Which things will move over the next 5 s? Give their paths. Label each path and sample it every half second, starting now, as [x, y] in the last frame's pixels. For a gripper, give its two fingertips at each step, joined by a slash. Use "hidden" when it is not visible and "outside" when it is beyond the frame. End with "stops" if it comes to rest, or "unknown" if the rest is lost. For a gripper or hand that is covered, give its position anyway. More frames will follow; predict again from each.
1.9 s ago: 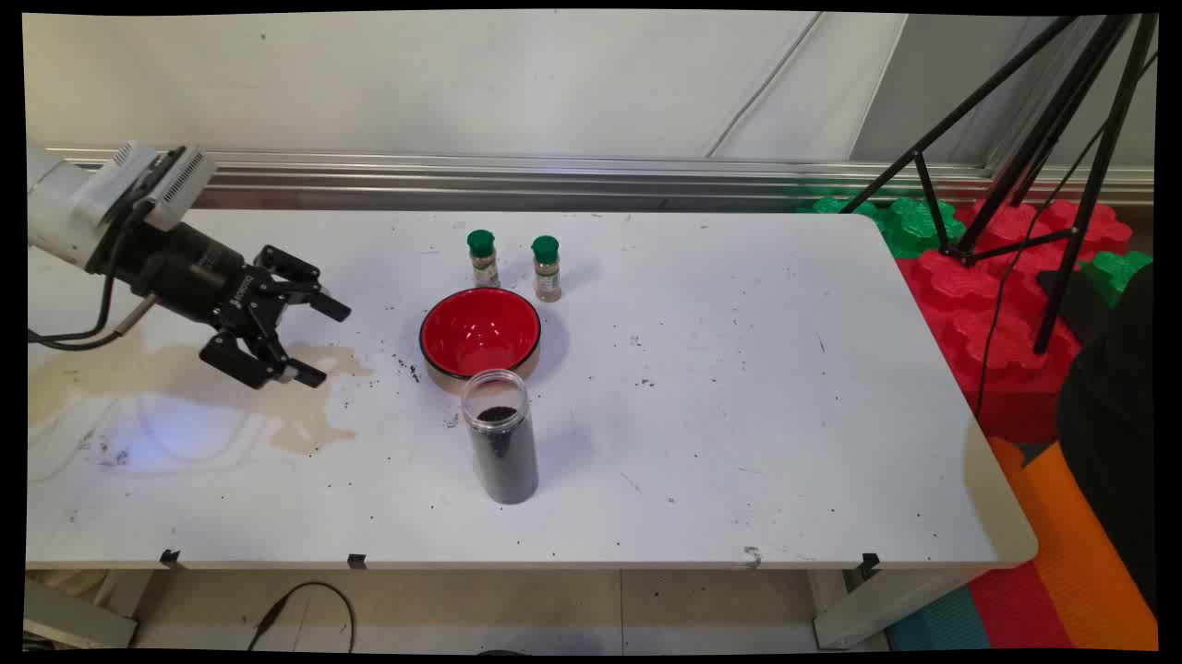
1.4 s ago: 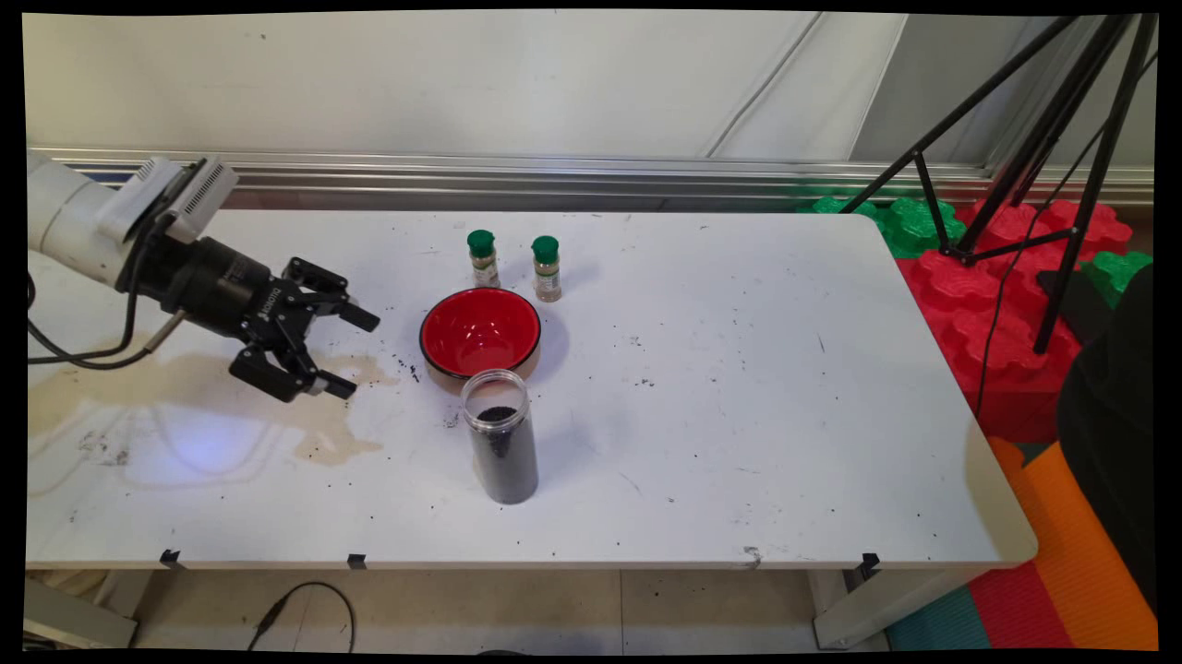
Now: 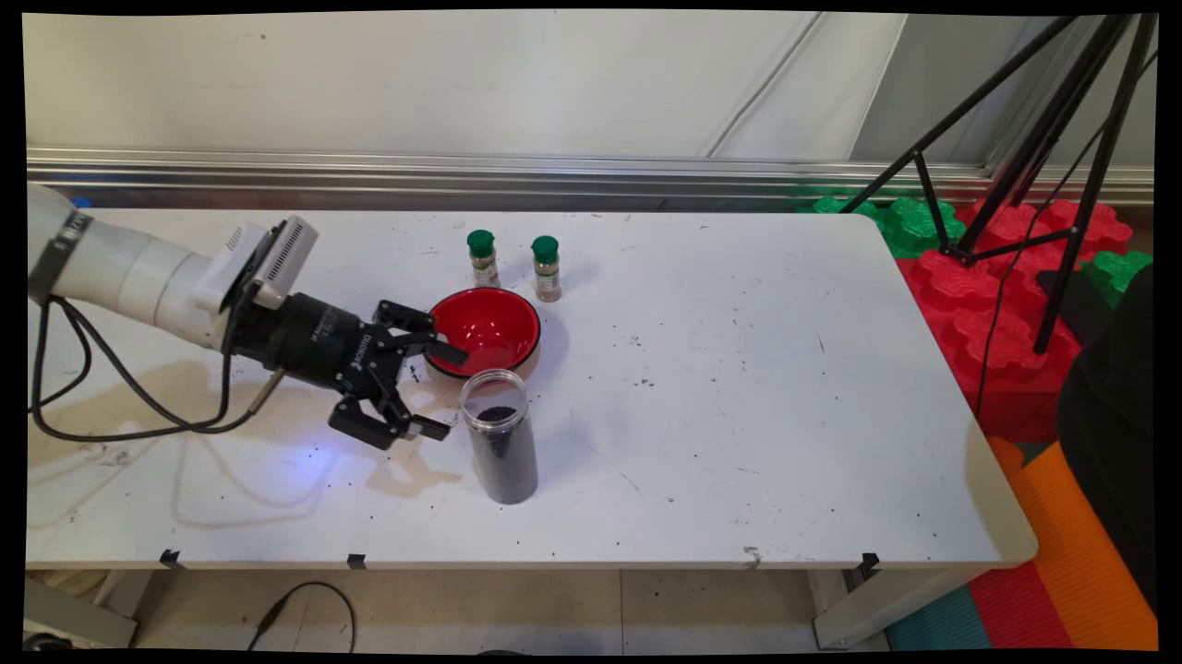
clear jar of black grains: [500, 437] [500, 437] [500, 437] [500, 437] [505, 432] [503, 429] [498, 401] [494, 352] [490, 287] [485, 221] [481, 168]
black robot gripper: [467, 358]/[447, 433] [489, 370]/[470, 447] [507, 379]/[490, 455] [520, 390]/[505, 464] [522, 402]/[519, 455] [518, 401]/[516, 451] [513, 374]/[511, 423] [509, 326]/[509, 372] [505, 262]/[508, 303] [501, 197]/[506, 235] [498, 144]/[503, 179]

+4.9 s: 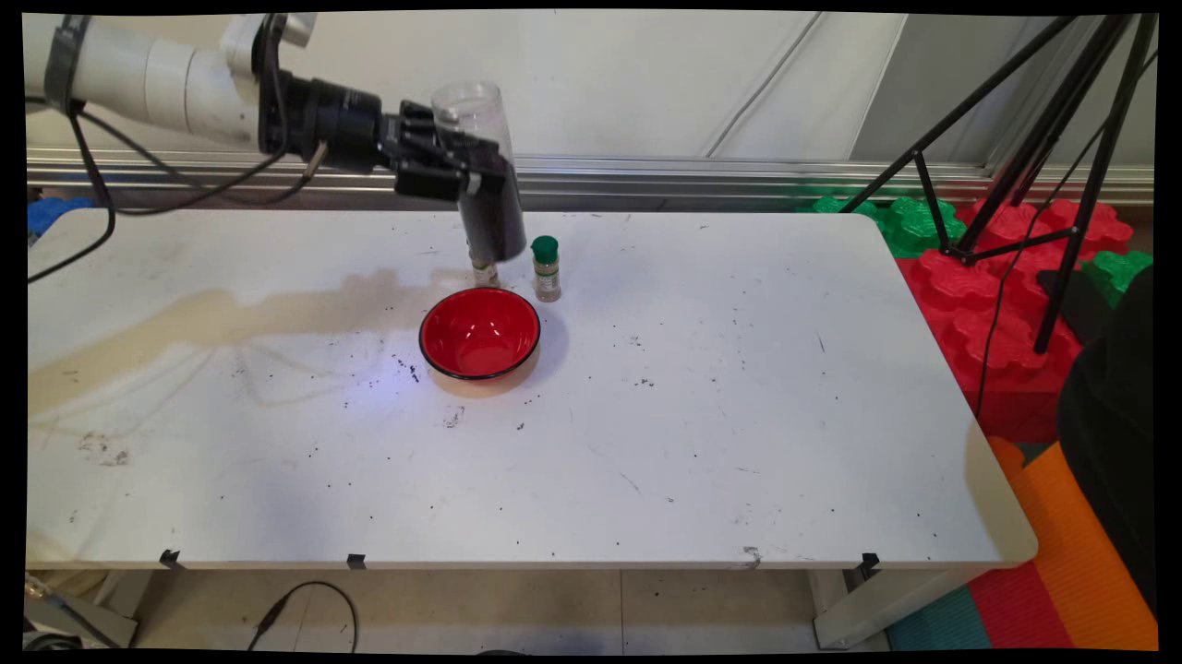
clear jar of black grains: [482, 173] [478, 153] [474, 132] [472, 119] [474, 129] [475, 145] [476, 167] [477, 186] [480, 195] [476, 201] [474, 204]
black robot gripper: [499, 149]/[504, 184] [495, 128]/[501, 165] [492, 107]/[497, 146] [491, 93]/[496, 135] [495, 101]/[498, 150] [499, 118]/[499, 172] [501, 141]/[499, 191] [503, 160]/[499, 208] [504, 168]/[500, 218] [504, 181]/[497, 223] [501, 190]/[494, 220]

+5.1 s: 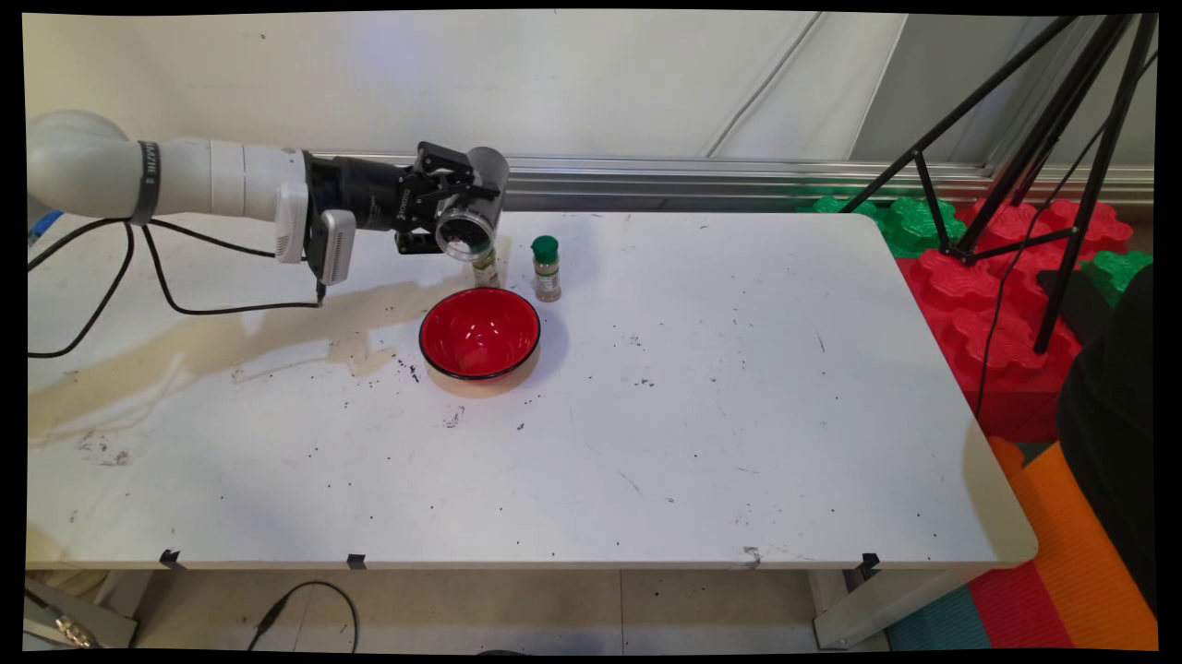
black robot gripper: [500, 192]/[493, 220] [499, 196]/[493, 214] [500, 201]/[493, 208] [504, 202]/[498, 203] [508, 204]/[502, 197] [512, 205]/[506, 192] [512, 205]/[507, 191] [513, 205]/[508, 190] [512, 202]/[507, 192] [508, 190]/[503, 200] [503, 175]/[496, 205]

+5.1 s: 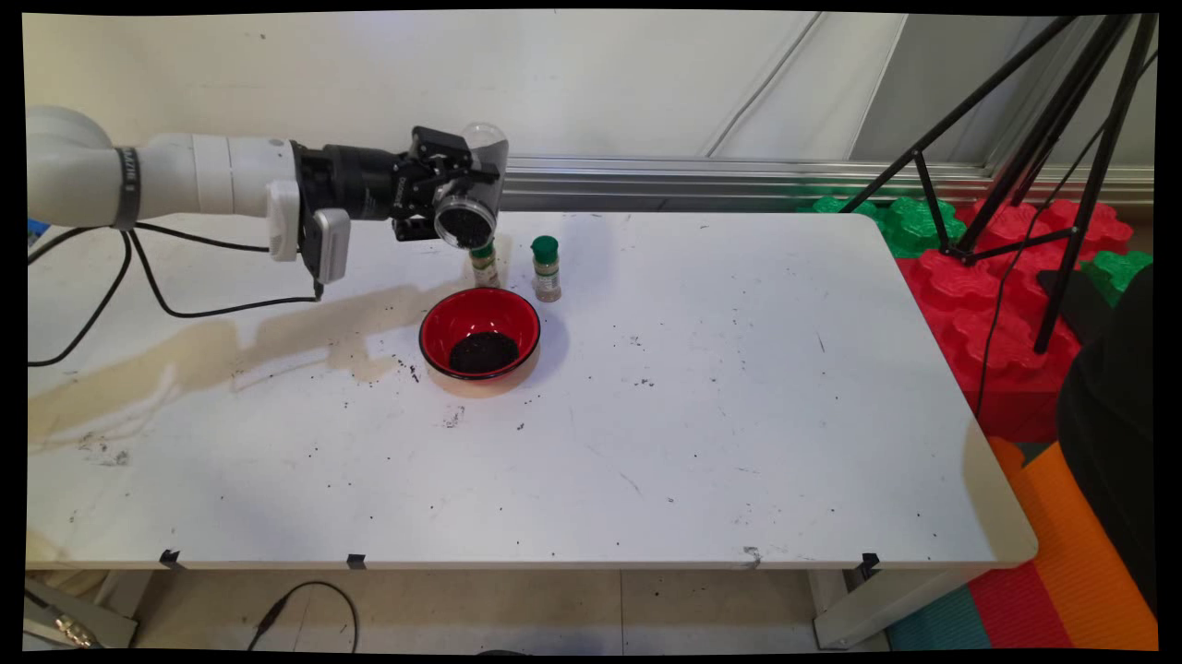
clear jar of black grains: [473, 186] [462, 167] [460, 147] [463, 124] [475, 127] [493, 146] [512, 184] [528, 233] [534, 290] [535, 345] [530, 381]
black robot gripper: [500, 170]/[493, 205] [491, 142]/[484, 191] [489, 114]/[485, 174] [491, 93]/[490, 158] [497, 95]/[500, 162] [509, 114]/[518, 174] [532, 155]/[536, 210] [551, 206]/[550, 258] [556, 263]/[552, 314] [557, 320]/[551, 369] [553, 355]/[546, 403]

